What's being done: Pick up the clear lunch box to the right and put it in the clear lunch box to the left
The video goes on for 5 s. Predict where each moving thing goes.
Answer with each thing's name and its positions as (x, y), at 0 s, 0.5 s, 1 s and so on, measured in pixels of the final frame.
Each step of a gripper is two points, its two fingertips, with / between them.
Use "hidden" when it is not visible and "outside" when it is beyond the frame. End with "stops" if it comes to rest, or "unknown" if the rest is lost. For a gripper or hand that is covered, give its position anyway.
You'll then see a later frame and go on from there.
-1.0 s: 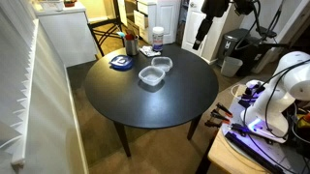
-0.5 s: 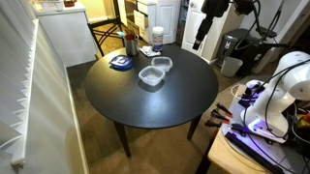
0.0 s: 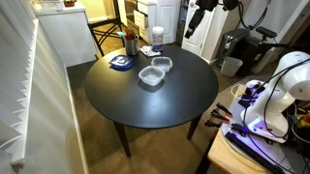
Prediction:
gripper: (191, 35)/(187, 38) (174, 43)/(169, 43) (172, 52)/(163, 50) (172, 56)/(163, 52) (168, 56)/(159, 52) (163, 55)/(153, 49) (164, 58)/(155, 52) (168, 61)/(160, 56) (172, 60)/(163, 58) (172, 58)/(162, 56) (175, 61)/(165, 60)

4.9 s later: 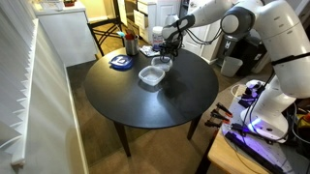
clear plastic lunch box: (162, 64) (162, 63) (158, 60) (152, 58) (143, 55) (139, 55) (142, 60) (146, 66) (152, 74) stops
gripper: (174, 60)/(164, 59) (176, 63)/(168, 62) (169, 60)/(166, 60) (162, 55)/(161, 55) (153, 51)/(152, 51) (149, 54)/(148, 54) (152, 60)/(152, 60) (160, 65)/(159, 64) (164, 71)/(163, 71) (166, 73)/(160, 70) (166, 68)/(155, 62)

